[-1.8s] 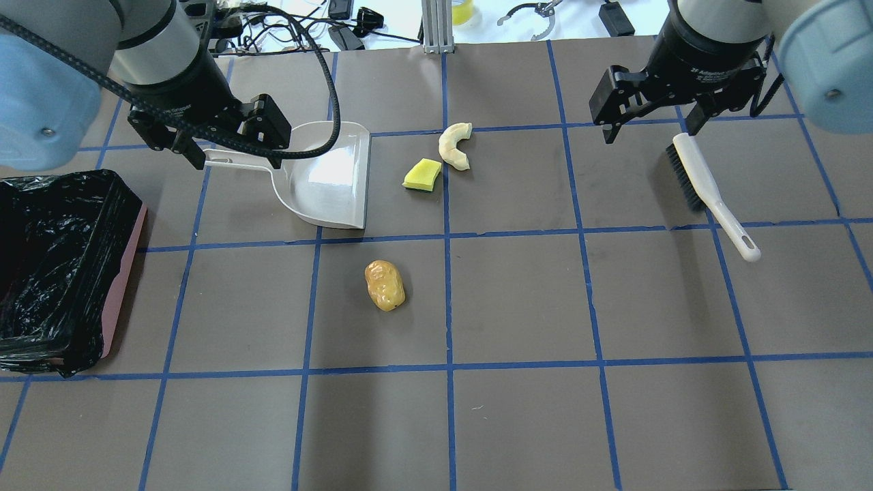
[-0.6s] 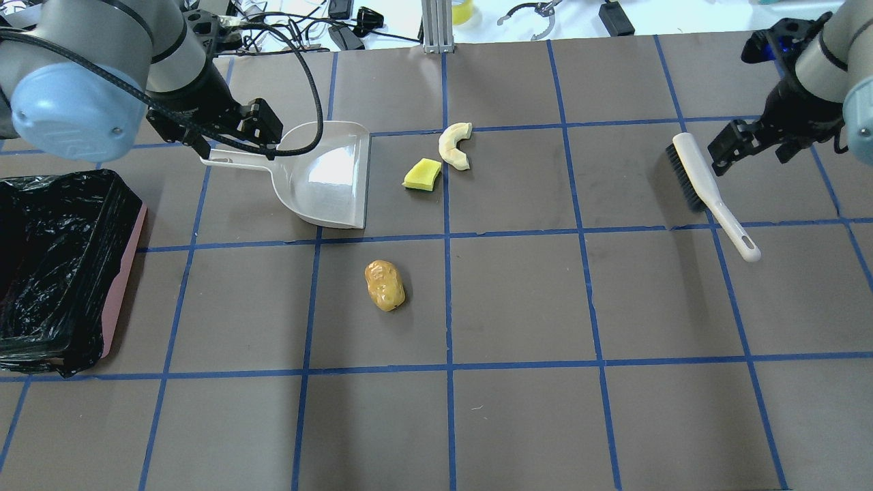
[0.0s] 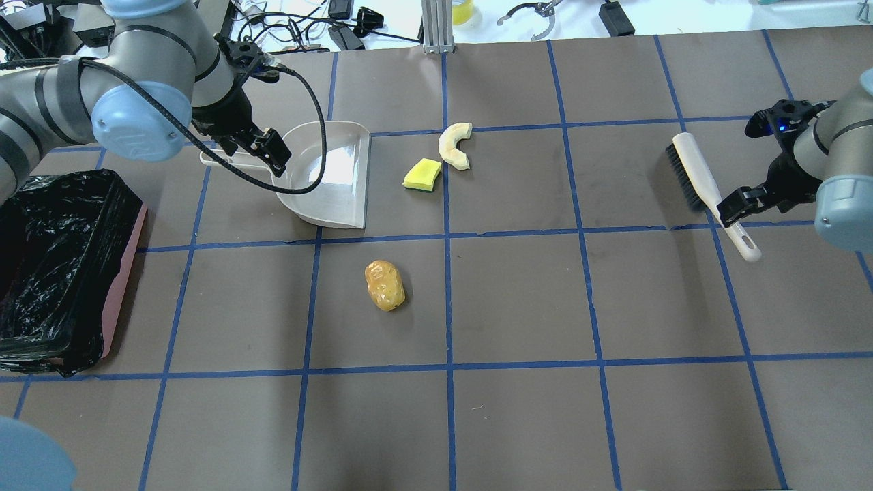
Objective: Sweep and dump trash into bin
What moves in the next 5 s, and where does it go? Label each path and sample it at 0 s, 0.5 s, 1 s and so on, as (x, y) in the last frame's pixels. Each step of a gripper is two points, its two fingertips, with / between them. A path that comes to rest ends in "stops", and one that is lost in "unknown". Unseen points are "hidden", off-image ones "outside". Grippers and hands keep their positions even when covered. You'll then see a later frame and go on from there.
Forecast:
white hand brush with black bristles: (705, 190) (705, 190) (705, 190) (705, 190) (703, 190) (703, 185) (705, 170) (676, 151) (614, 145) (575, 145) (551, 140)
robot's left gripper: (238, 154)/(282, 173) (237, 145)/(256, 181) (248, 136)/(247, 178) (241, 148)/(235, 188) (240, 151)/(234, 187) (237, 158)/(235, 172) stops
robot's right gripper: (725, 222)/(777, 209) (719, 233)/(765, 221) (716, 236)/(759, 222) (720, 237)/(747, 228) (716, 239)/(736, 233) (722, 234)/(734, 230) (723, 217)/(737, 214) (693, 194)/(707, 191) (607, 182)/(621, 181) (575, 178)/(590, 177) (547, 174)/(562, 172)

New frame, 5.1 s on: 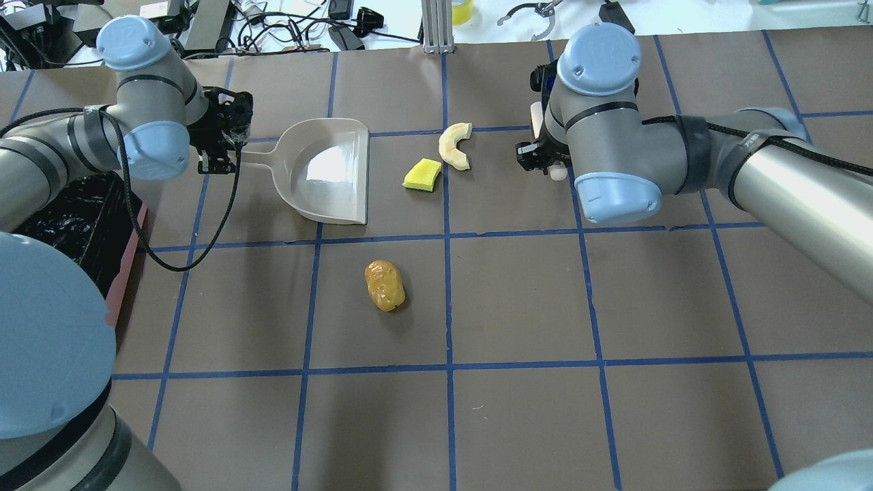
white plastic dustpan: (314, 168) (314, 168) (314, 169) (314, 169) (314, 169) (314, 169) (314, 169) (314, 169) (314, 169) (311, 189) (308, 208)
white hand brush with black bristles: (546, 139) (524, 129) (493, 140) (465, 156) (438, 170) (421, 177) (390, 181) (364, 182) (343, 184) (384, 202) (426, 220)
yellow sponge piece: (423, 175) (423, 175) (422, 175) (414, 181) (405, 187) (394, 194) hidden hidden hidden hidden (316, 248)
pale crescent-shaped food piece: (454, 146) (454, 146) (453, 146) (438, 150) (422, 155) (405, 160) hidden hidden hidden hidden (329, 211)
robot's left gripper: (237, 157)/(236, 172) (238, 158)/(236, 172) (238, 158)/(236, 173) (237, 158)/(236, 173) (237, 158)/(236, 173) (237, 158)/(236, 173) (237, 158)/(235, 173) (237, 158)/(235, 173) (237, 158)/(236, 173) (237, 159)/(236, 173) (227, 182)/(224, 197)
robot's right gripper: (544, 171)/(559, 170) (523, 157)/(538, 156) (492, 173)/(506, 172) (462, 192)/(475, 192) (429, 213)/(443, 214) (403, 223)/(416, 224) (374, 226)/(388, 228) (344, 223)/(358, 226) (333, 222)/(347, 225) (373, 212)/(388, 214) (426, 234)/(442, 235)

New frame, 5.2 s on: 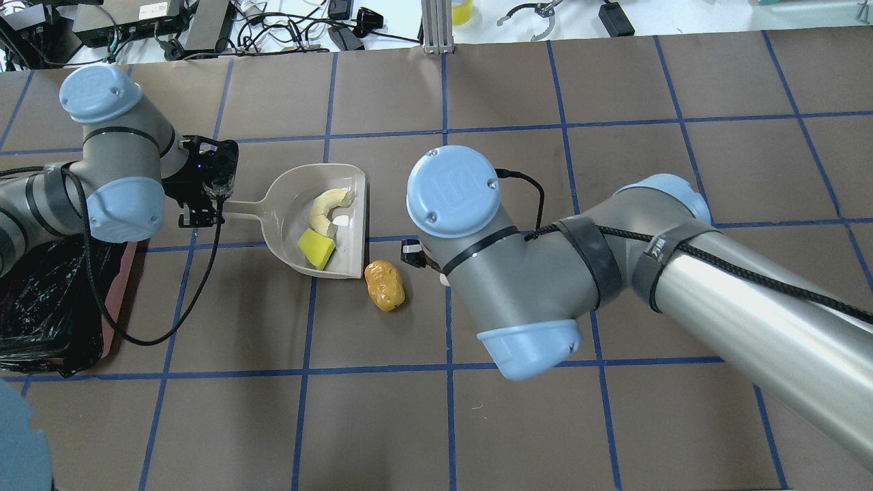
white plastic dustpan: (307, 218) (310, 262) (311, 268) (311, 271) (311, 270) (311, 269) (309, 260) (273, 230) (184, 168) (77, 190) (38, 219)
white hand brush with black bristles: (447, 229) (426, 280) (415, 289) (394, 293) (363, 293) (343, 290) (361, 274) (412, 233) (493, 162) (594, 124) (643, 130)
yellow sponge piece: (316, 248) (319, 296) (319, 303) (317, 305) (312, 301) (308, 299) hidden (270, 269) (188, 207) (79, 230) hidden
pale crescent-shaped food piece: (329, 211) (331, 256) (331, 263) (326, 263) (316, 258) (306, 254) (300, 246) (264, 218) (178, 157) (70, 181) hidden
orange-brown potato: (385, 285) (384, 285) (383, 286) (369, 282) (343, 273) (324, 265) (322, 262) hidden (202, 162) (96, 185) (50, 212)
robot's left gripper: (226, 206)/(224, 222) (227, 253)/(225, 270) (228, 262)/(225, 280) (227, 261)/(225, 278) (227, 260)/(225, 277) (229, 259)/(226, 277) (228, 253)/(225, 271) (184, 210)/(182, 227) (65, 176)/(64, 194) outside outside
robot's right gripper: (443, 266)/(459, 267) (425, 320)/(441, 321) (397, 341)/(413, 342) (367, 337)/(382, 339) (327, 338)/(343, 340) (313, 345)/(330, 347) (347, 315)/(363, 315) (416, 260)/(432, 259) (513, 190)/(529, 187) (628, 154)/(643, 151) (690, 158)/(705, 155)

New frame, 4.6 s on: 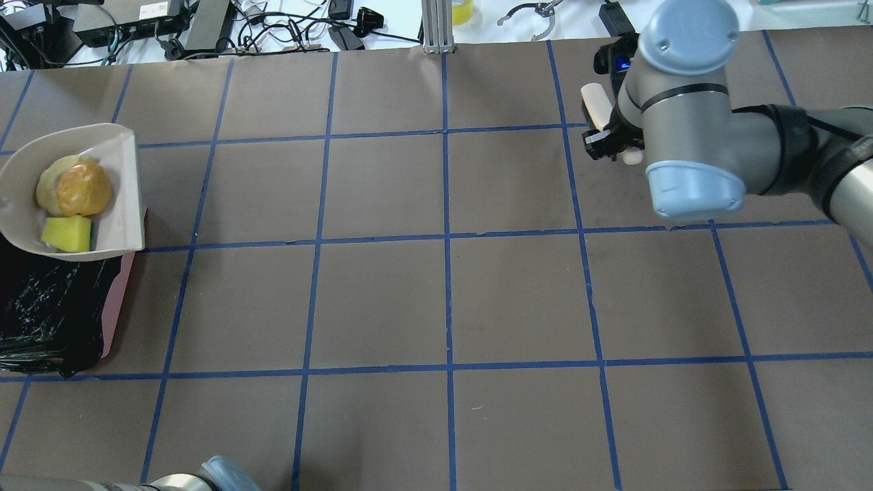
white plastic dustpan: (64, 192) (35, 223) (6, 253) (0, 236) (0, 206) (56, 163) (121, 117) (214, 125) (294, 154) (302, 160) (307, 167)
white hand brush with black bristles: (606, 120) (648, 131) (691, 142) (706, 154) (714, 166) (713, 171) (711, 175) (709, 181) (706, 188) stops
yellow sponge piece: (67, 233) hidden hidden hidden (18, 291) (18, 291) (18, 291) hidden hidden hidden hidden
pale crescent-shaped food piece: (57, 184) hidden hidden hidden (79, 245) stops
orange-brown potato: (83, 188) (46, 215) (8, 241) (26, 261) (59, 278) (64, 281) (64, 281) (64, 281) (64, 281) hidden hidden
robot's left gripper: outside outside outside outside outside outside (58, 70)/(56, 90) (179, 103)/(177, 120) (221, 142)/(219, 157) (230, 154)/(228, 168) (235, 159)/(232, 173)
robot's right gripper: (640, 153)/(655, 150) (693, 160)/(708, 157) (711, 183)/(725, 181) (726, 198)/(741, 196) (724, 205)/(739, 203) (722, 211)/(736, 210) (719, 219)/(734, 218) (716, 228)/(731, 226) (714, 233)/(728, 232) (715, 238)/(722, 237) (713, 241)/(719, 240)

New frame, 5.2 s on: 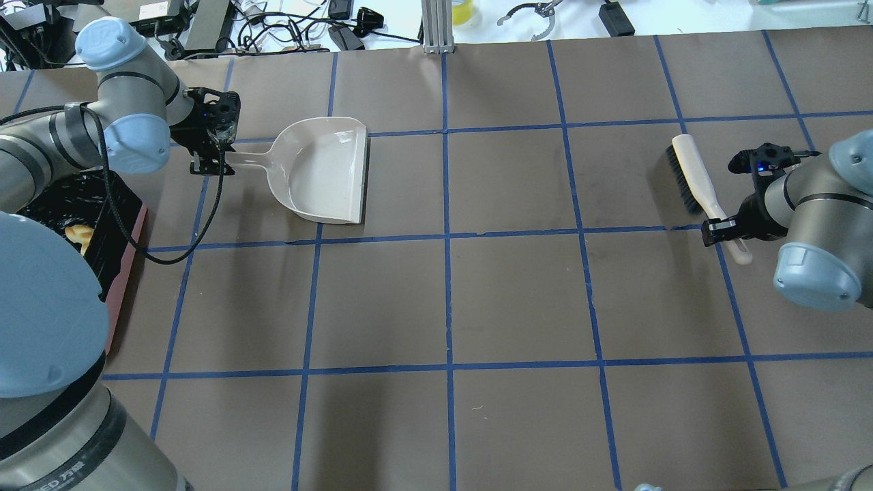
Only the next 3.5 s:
robot's left gripper: (236, 159)/(234, 174) (237, 135)/(235, 173) (218, 131)/(234, 171) (177, 167)/(214, 200) (160, 194)/(223, 200) (186, 192)/(258, 187) (177, 189)/(249, 182) (175, 191)/(247, 184)
robot's right gripper: (706, 241)/(727, 239) (699, 239)/(740, 235) (705, 226)/(751, 222) (737, 177)/(792, 172) (692, 149)/(753, 141) (599, 146)/(669, 142) (577, 144)/(650, 141) (579, 146)/(652, 141)

